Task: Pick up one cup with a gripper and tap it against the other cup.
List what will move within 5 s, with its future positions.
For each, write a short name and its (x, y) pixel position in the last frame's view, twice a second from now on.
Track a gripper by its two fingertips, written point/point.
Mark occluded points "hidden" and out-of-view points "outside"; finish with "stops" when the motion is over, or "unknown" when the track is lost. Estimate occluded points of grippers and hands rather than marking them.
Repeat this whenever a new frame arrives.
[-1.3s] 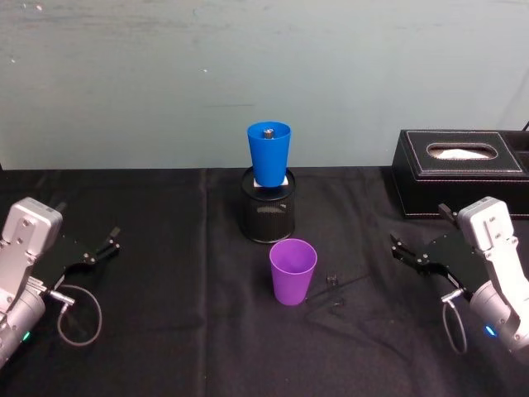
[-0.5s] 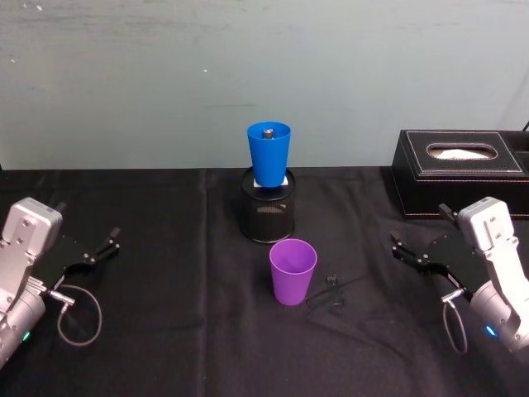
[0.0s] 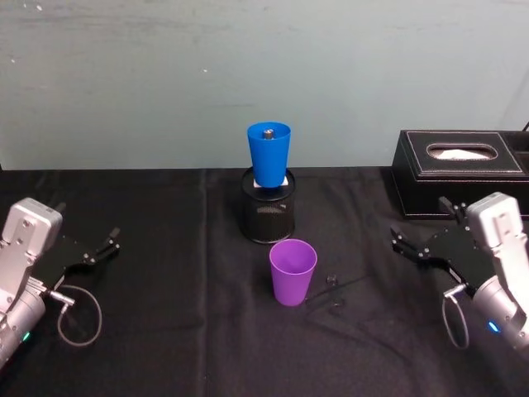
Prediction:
purple plastic cup: (293, 271) (293, 271) (293, 271) (292, 271) (292, 270) (291, 269) (290, 268) (290, 246) (287, 213) (284, 209) (284, 209)
robot's right gripper: (394, 227)/(440, 201) (361, 277)/(400, 246) (311, 295)/(347, 262) (282, 282)/(317, 249) (265, 272)/(301, 241) (263, 269)/(298, 239) (266, 265)/(294, 242) (265, 242)/(293, 218) (260, 207)/(289, 183) (257, 204)/(287, 180) (257, 203)/(287, 179)

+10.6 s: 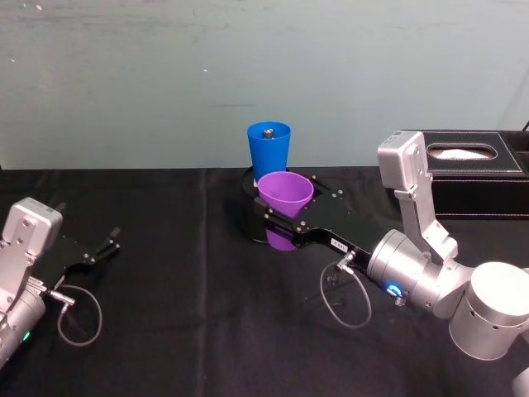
purple plastic cup: (284, 209) (284, 209) (278, 202) (269, 180) (268, 163) (269, 153) stops
robot's right gripper: (258, 204)/(287, 180) (258, 204)/(287, 180) (250, 194)/(280, 172) (243, 169)/(272, 153) (241, 151)/(271, 136) (245, 142)/(276, 128) stops

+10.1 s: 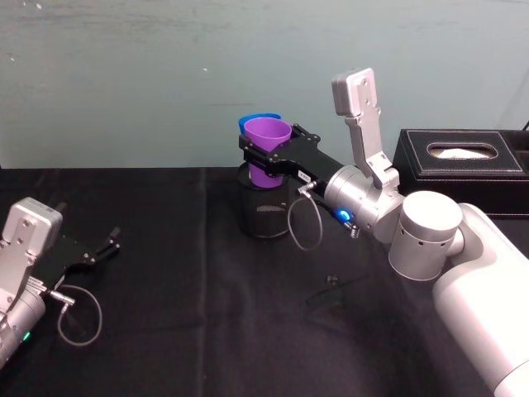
purple plastic cup: (267, 151) (267, 155) (271, 169) (287, 219) (299, 265) (298, 280) (297, 283) stops
robot's right gripper: (242, 141)/(273, 126) (242, 141)/(273, 126) (246, 158)/(277, 141) (267, 218)/(296, 195) (273, 262)/(303, 236) (274, 276)/(303, 251) (272, 277)/(302, 255) (275, 276)/(304, 255) (270, 280)/(309, 252) (276, 237)/(319, 209) (345, 211)/(393, 201)

